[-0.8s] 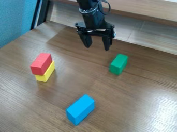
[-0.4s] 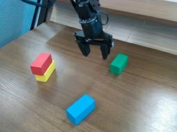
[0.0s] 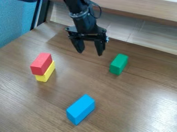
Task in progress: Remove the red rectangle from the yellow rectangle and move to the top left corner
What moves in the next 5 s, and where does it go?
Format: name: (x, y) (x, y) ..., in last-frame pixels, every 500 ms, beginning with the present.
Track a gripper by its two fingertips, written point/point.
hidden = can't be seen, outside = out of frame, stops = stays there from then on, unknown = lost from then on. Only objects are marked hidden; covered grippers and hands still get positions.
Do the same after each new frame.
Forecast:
red rectangular block: (41, 64) (41, 64) (41, 64) (41, 64) (41, 64) (41, 64) (41, 64) (41, 64) (45, 47) (51, 42) (59, 39)
black robot gripper: (80, 53)/(100, 56) (64, 51)/(84, 54) (49, 51)/(69, 54) (33, 53)/(54, 55) (23, 57)/(45, 58) (26, 62)/(47, 63) (30, 66)/(52, 68) (33, 70)/(50, 71) (38, 54)/(53, 54) (45, 48)/(59, 48) (54, 45)/(66, 45)

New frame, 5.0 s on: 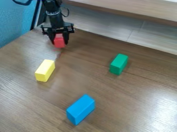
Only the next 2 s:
red rectangular block: (59, 39) (60, 39) (61, 42) (62, 44) (62, 44)
black robot gripper: (54, 45)/(66, 45) (54, 45)/(67, 44) (53, 47)/(68, 47) (54, 43)/(71, 43) (56, 35)/(73, 34)

